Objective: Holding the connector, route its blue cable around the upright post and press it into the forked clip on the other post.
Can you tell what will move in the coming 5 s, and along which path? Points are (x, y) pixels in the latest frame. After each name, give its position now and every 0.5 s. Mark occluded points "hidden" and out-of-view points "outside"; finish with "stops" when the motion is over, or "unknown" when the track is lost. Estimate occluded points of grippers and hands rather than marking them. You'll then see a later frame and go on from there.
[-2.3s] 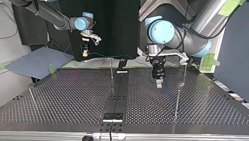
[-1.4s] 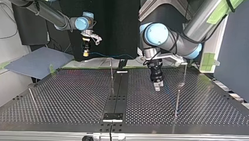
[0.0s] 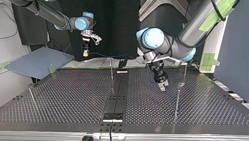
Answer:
robot's left gripper: (165, 87) (168, 91) (173, 94) (171, 95) (169, 93) (164, 86) (161, 80) (162, 77) (160, 74) (157, 72) (154, 69)

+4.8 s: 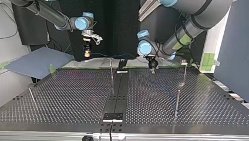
robot's left gripper: (155, 70) (151, 67) (146, 63) (144, 62) (139, 61) (132, 59) (128, 57) (127, 58) (128, 58) (129, 58) (129, 56)
robot's right gripper: (88, 54) (88, 54) (88, 54) (88, 54) (88, 54) (88, 54) (89, 54) (91, 53) (93, 54) stops

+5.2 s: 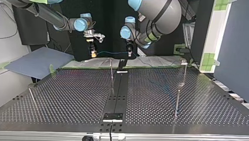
robot's left gripper: (129, 54) (130, 57) (128, 59) (125, 60) (122, 62) (124, 62) (126, 62) (127, 62) stops
robot's right gripper: (94, 54) (94, 54) (88, 54) (90, 54) (92, 54) (94, 54) (95, 54) (95, 53) stops

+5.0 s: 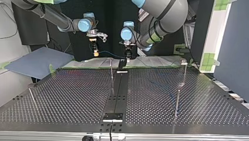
blue cable with connector: (147, 66) (147, 63) (146, 61) (146, 61) (145, 61) (145, 63) (144, 64) (144, 65) (143, 67) (143, 70) (142, 71)
robot's left gripper: (128, 61) (126, 57) (121, 54) (119, 56) (119, 56) (119, 58) (119, 59) (120, 61) (120, 62) (120, 63) (120, 64)
robot's right gripper: (96, 53) (95, 53) (93, 56) (91, 57) (89, 58) (88, 59) (86, 60) (86, 60) (86, 61) stops

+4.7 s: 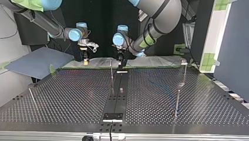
robot's left gripper: (120, 64) (120, 63) (120, 64) (121, 67) (121, 68) (122, 66) (121, 65) (117, 61) (115, 55) (113, 58) (114, 56)
robot's right gripper: (86, 62) (87, 62) (88, 62) (87, 64) (86, 67) stops

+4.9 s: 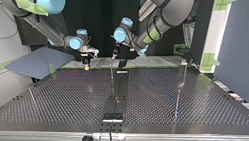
robot's left gripper: (114, 56) (114, 56) (114, 56) (114, 55) (115, 56) (116, 55) (120, 51) (123, 46) (127, 40) (126, 40) (131, 37)

